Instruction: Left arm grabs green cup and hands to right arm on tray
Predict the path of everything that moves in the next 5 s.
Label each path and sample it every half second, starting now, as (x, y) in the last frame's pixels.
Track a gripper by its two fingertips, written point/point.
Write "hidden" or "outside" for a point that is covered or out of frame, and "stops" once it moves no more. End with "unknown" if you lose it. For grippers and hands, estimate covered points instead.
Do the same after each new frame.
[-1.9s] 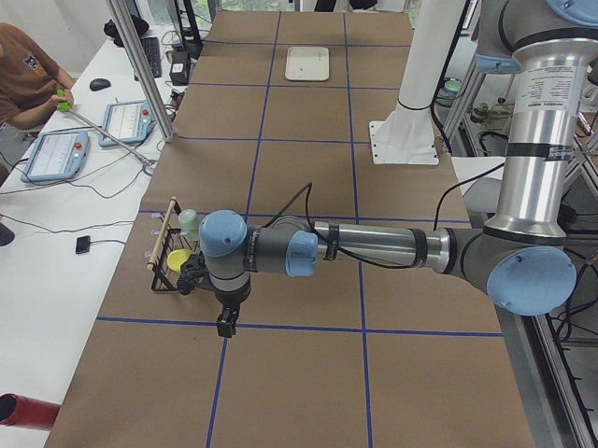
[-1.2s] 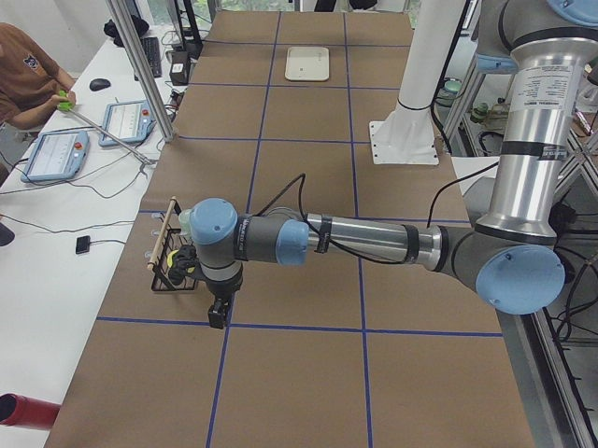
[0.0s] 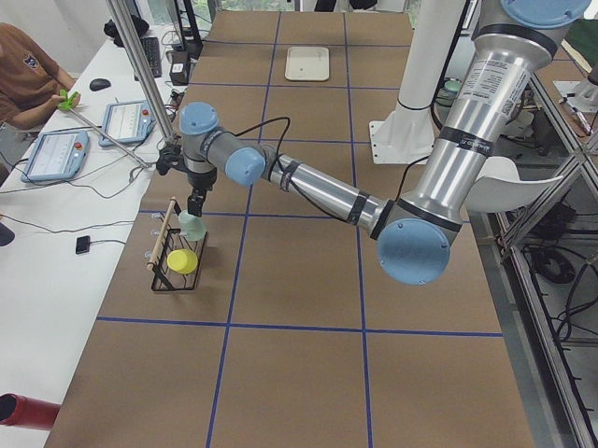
pale green cup: (192, 225) (192, 225) (192, 225) (192, 225) (192, 225) (192, 225) (192, 225) (190, 224) (188, 223) (185, 216) (183, 201)
robot's left gripper: (199, 215)/(209, 192) (196, 221)/(203, 197) (193, 224)/(198, 202) (192, 225)/(196, 204) (195, 228)/(199, 207) (194, 232)/(198, 212) (192, 231)/(196, 212) (189, 232)/(193, 214) (187, 230)/(190, 215) (178, 226)/(181, 211) (178, 208)/(181, 192)

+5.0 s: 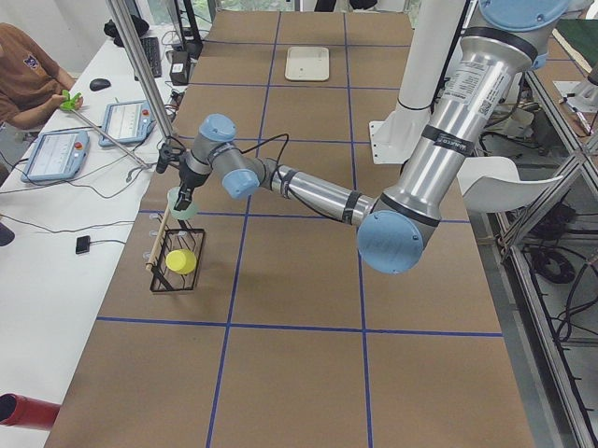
pale green cup: (181, 203) (197, 178) (212, 153) (226, 133) (234, 125) (243, 110) (250, 99) hidden hidden hidden hidden
robot's left gripper: (178, 210)/(181, 194) (184, 184)/(186, 168) (208, 157)/(204, 140) (231, 140)/(225, 124) (237, 135)/(231, 118) (244, 122)/(236, 106) (260, 101)/(251, 85) (280, 76)/(269, 61) (291, 56)/(277, 43) (301, 46)/(285, 33) (307, 45)/(292, 33)
robot's right gripper: (289, 1)/outside (286, 3)/outside (284, 9)/(281, 7) (277, 5)/(276, 7) (264, 17)/(265, 17) (267, 37)/(269, 41) (278, 37)/(279, 47) (289, 22)/(292, 42) (299, 8)/(301, 33) outside/(306, 28) (307, 0)/(309, 29)

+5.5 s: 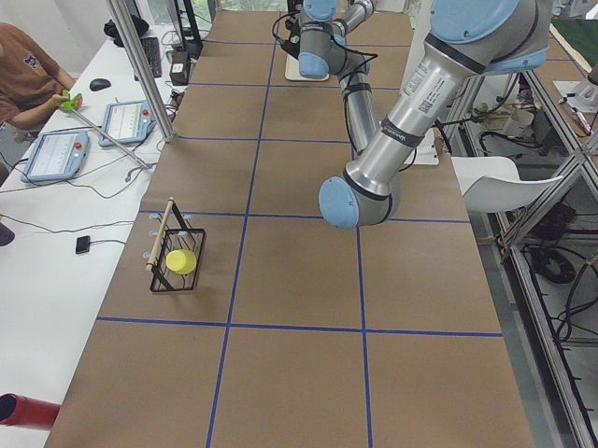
robot's left gripper: (310, 47)/(295, 36) (317, 46)/(302, 35) (318, 46)/(303, 36) (318, 46)/(303, 35) (318, 46)/(303, 35) (318, 45)/(303, 34) (318, 45)/(303, 34) (321, 46)/(301, 29) (320, 46)/(301, 28) (313, 55)/(296, 35) (289, 87)/(280, 63)
robot's right gripper: (308, 0)/(310, 29) (307, 3)/(309, 31) (307, 5)/(310, 33) (308, 8)/(310, 34) (308, 12)/(310, 33) (309, 16)/(310, 32) (309, 21)/(310, 28) (309, 24)/(309, 25) (298, 25)/(298, 26) (258, 31)/(258, 32) (245, 35)/(245, 35)

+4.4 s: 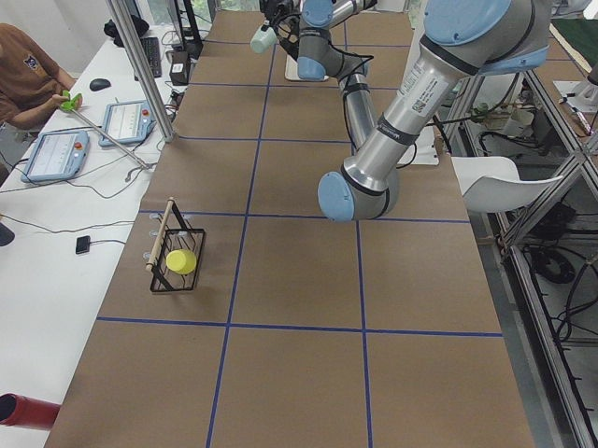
pale green cup: (263, 40) (258, 38) (254, 35) (257, 32) (282, 28) (292, 39) (297, 48) (301, 53) (305, 57) stops
robot's left gripper: (316, 51)/(298, 32) (295, 80)/(284, 56) (258, 119)/(256, 94) (237, 157)/(242, 135) (228, 183)/(237, 162) (229, 192)/(238, 171) (234, 208)/(243, 187) (238, 218)/(247, 197) (238, 219)/(248, 198) stops
robot's right gripper: (264, 29)/(264, 30) (245, 36)/(245, 36) (249, 33)/(249, 33) (269, 32)/(269, 32) (289, 30)/(289, 29) (299, 44)/(298, 43) (301, 49)/(301, 49) (305, 54)/(305, 54) (307, 56)/(306, 56) (306, 50)/(301, 44) (296, 16)/(290, 7)

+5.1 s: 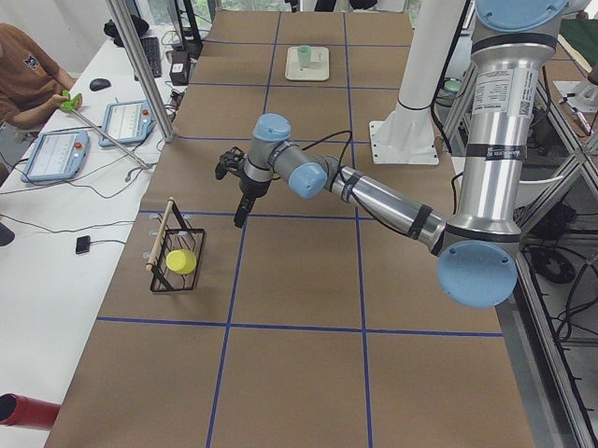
robot's left gripper: (239, 226)/(249, 206) (244, 259)/(260, 237) (248, 316)/(264, 287) (253, 332)/(268, 300) (251, 329)/(265, 298) (248, 332)/(260, 299) (252, 337)/(263, 303) stops
robot's right gripper: (295, 11)/(288, 3) (289, 3)/outside (294, 2)/outside (304, 5)/outside stops

